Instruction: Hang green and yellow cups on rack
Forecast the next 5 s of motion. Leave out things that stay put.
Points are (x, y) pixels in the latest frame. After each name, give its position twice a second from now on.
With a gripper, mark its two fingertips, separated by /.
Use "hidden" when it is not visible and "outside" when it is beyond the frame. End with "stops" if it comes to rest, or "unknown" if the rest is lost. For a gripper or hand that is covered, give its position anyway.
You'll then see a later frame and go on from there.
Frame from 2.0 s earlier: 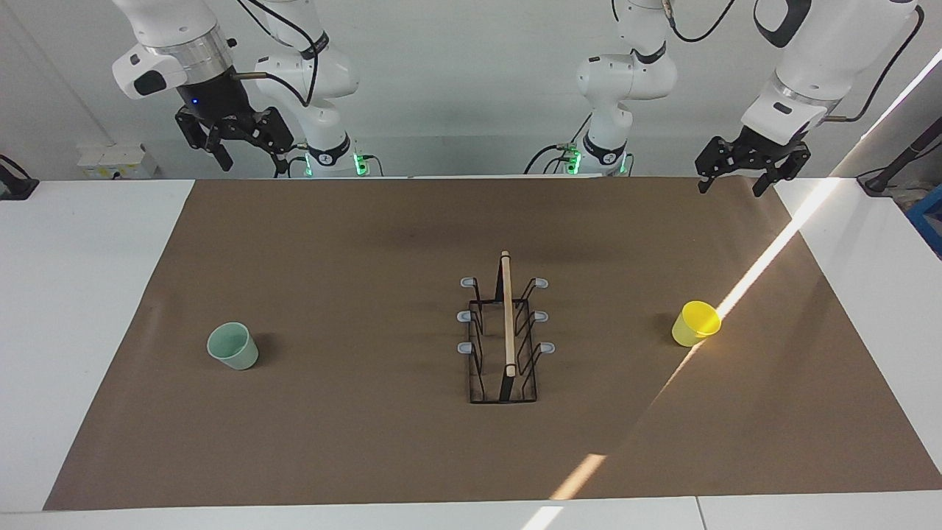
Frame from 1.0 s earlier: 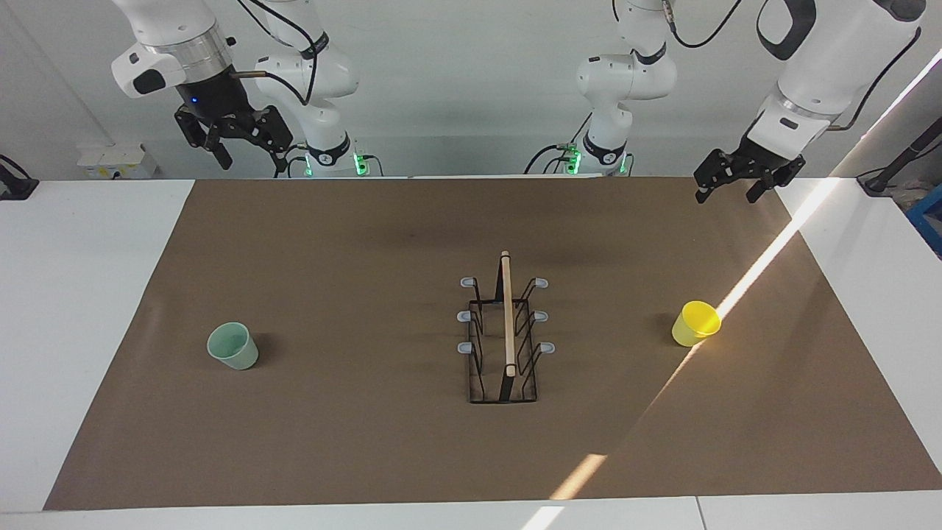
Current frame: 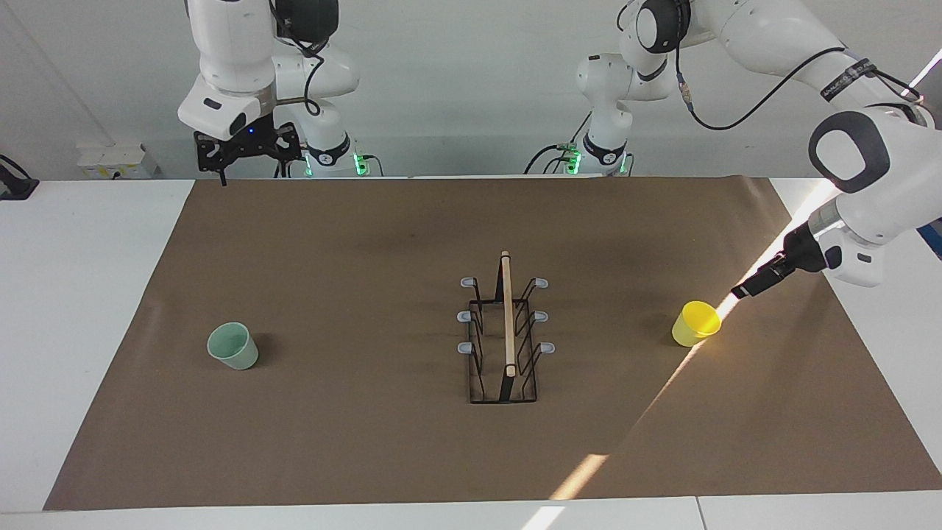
yellow cup: (696, 322) (696, 322) (696, 322) (696, 322) (696, 322) (696, 322) (696, 323) (695, 327) (687, 331) (684, 325) (662, 300)
robot's left gripper: (737, 291)/(763, 271) (750, 335)/(757, 302) (758, 346)/(749, 308) (749, 339)/(730, 301) (740, 335)/(715, 300) (729, 339)/(700, 307) (721, 343)/(691, 311) (712, 351)/(681, 319) (691, 358)/(665, 331) (688, 349)/(671, 326) (671, 325)/(665, 303)
robot's right gripper: (227, 177)/(282, 170) (205, 244)/(247, 222) (205, 265)/(235, 235) (211, 289)/(222, 253) (237, 320)/(241, 283) (270, 333)/(272, 299) (275, 346)/(277, 312) (266, 363)/(263, 330) (258, 368)/(252, 336) (245, 372)/(237, 341) (242, 373)/(231, 344)

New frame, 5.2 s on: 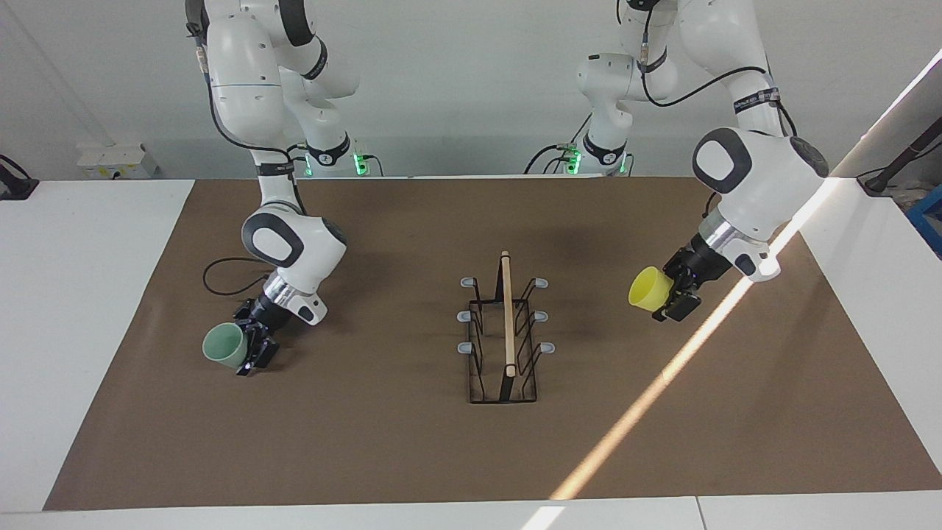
green cup: (227, 346) (225, 344) (224, 342) (225, 338) (234, 321) (263, 290) (303, 257) (355, 235) (373, 214) (366, 197) (378, 201)
yellow cup: (652, 290) (622, 285) (591, 281) (583, 282) (570, 280) (549, 278) (534, 294) stops
robot's left gripper: (658, 319)/(657, 298) (619, 311)/(631, 291) (581, 302)/(604, 287) (576, 305)/(599, 288) (565, 304)/(587, 287) (543, 297)/(565, 282) (529, 294)/(560, 273) (533, 293)/(567, 274) (571, 292)/(610, 276) (632, 274)/(675, 267) (691, 238)/(737, 239)
robot's right gripper: (241, 373)/(230, 344) (240, 373)/(230, 346) (236, 371)/(229, 351) (241, 370)/(233, 351) (233, 354)/(232, 332) (270, 323)/(279, 302) (315, 283)/(334, 265) (356, 262)/(379, 241) (386, 243)/(402, 217) (383, 213)/(397, 186) (379, 199)/(397, 170)

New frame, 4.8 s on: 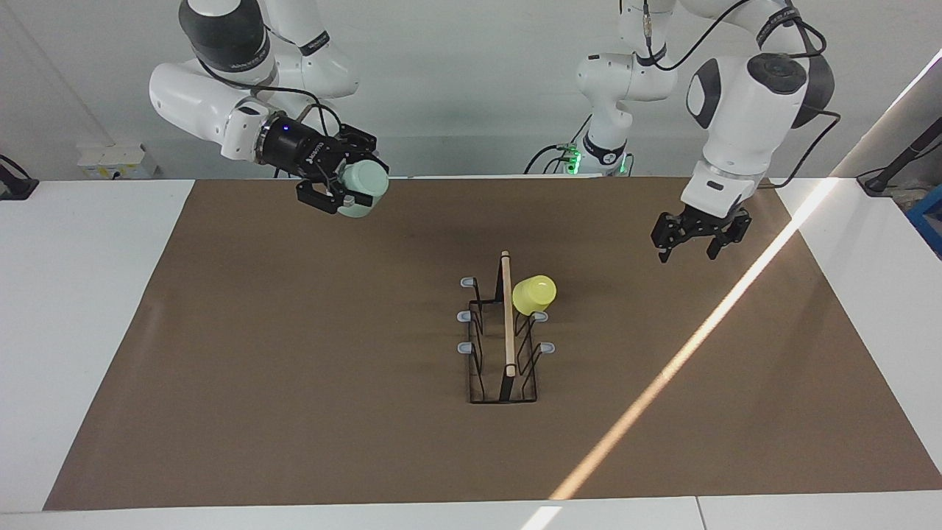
green cup: (361, 187) (401, 219) (431, 241) (459, 258) (471, 270) (471, 276) (471, 283) (471, 293) stops
robot's left gripper: (671, 254)/(716, 252) (710, 223)/(758, 227) (725, 214)/(776, 220) stops
robot's right gripper: (376, 201)/(393, 173) (415, 213)/(433, 184) (440, 254)/(458, 227) (480, 265)/(495, 240) (479, 280)/(494, 256) (479, 284)/(493, 261) (476, 290)/(493, 263) (472, 292)/(493, 257) (461, 278)/(485, 244) (402, 277)/(419, 243) (342, 262)/(348, 223)

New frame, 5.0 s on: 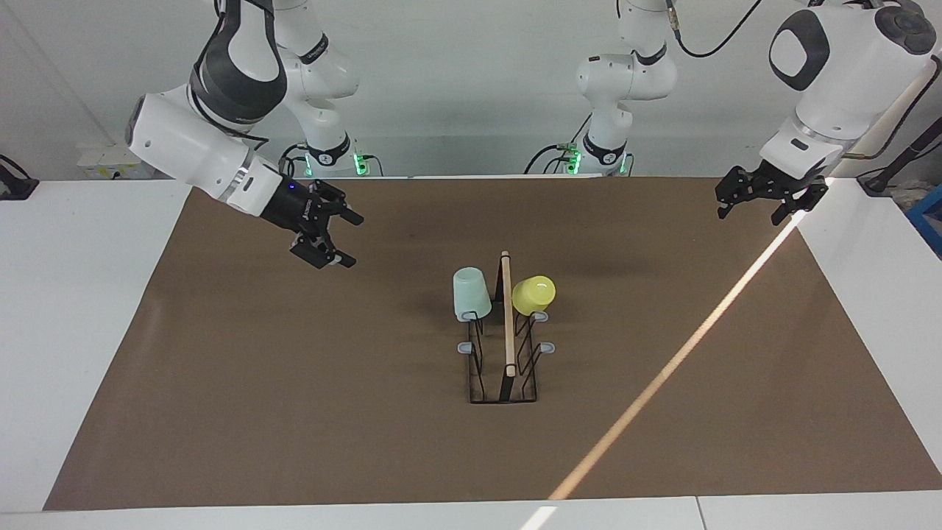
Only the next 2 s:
robot's right gripper: (341, 262)/(347, 223) (282, 261)/(304, 222) (259, 221)/(303, 196) (255, 219)/(302, 203) (227, 224)/(278, 221)

